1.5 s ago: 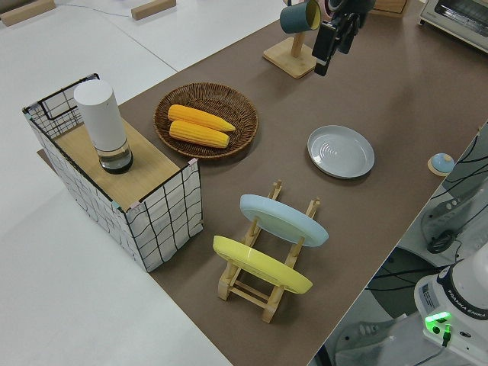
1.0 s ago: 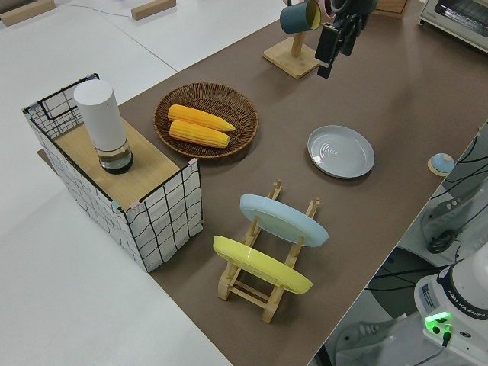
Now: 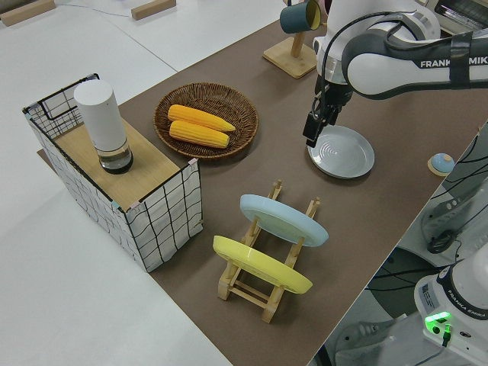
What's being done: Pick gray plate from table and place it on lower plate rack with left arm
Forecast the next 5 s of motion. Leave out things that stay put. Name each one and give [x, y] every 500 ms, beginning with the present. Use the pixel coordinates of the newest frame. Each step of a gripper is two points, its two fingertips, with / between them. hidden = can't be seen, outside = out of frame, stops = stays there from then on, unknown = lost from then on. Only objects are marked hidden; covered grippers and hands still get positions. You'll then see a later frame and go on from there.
gray plate: [341, 152] [341, 152] [341, 152] [341, 152] [341, 151] [341, 150] [338, 146] [333, 145] [328, 148] [322, 151] [315, 159]
robot gripper: [311, 145]/[330, 126] [318, 159]/[334, 139] [326, 173]/[338, 152] [332, 186]/[341, 165] [332, 180]/[338, 166] [331, 174]/[334, 167] [328, 164]/[331, 160] [325, 158]/[327, 154] [321, 157]/[324, 153] [318, 155]/[320, 152] [314, 160]/[316, 157]

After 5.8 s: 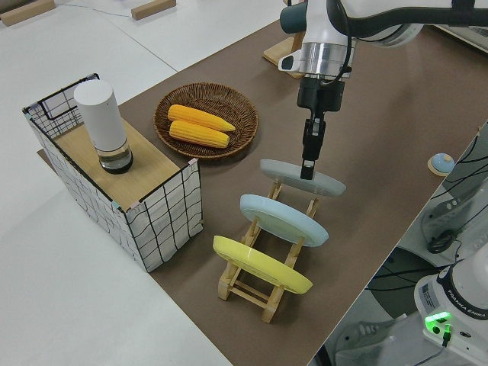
gray plate: [303, 178] [301, 181] [299, 177] [296, 170] [292, 163] [293, 170] [294, 179] [296, 182] [298, 184] stops
robot gripper: [307, 178]/[308, 174] [305, 181]/[307, 177] [302, 172]/[304, 169] [298, 160]/[300, 157] [294, 149]/[297, 146] [295, 157]/[298, 154] [297, 169]/[300, 165] [304, 153]/[307, 147] [310, 137]/[315, 129] [316, 120]/[323, 111] [322, 91]/[337, 77]

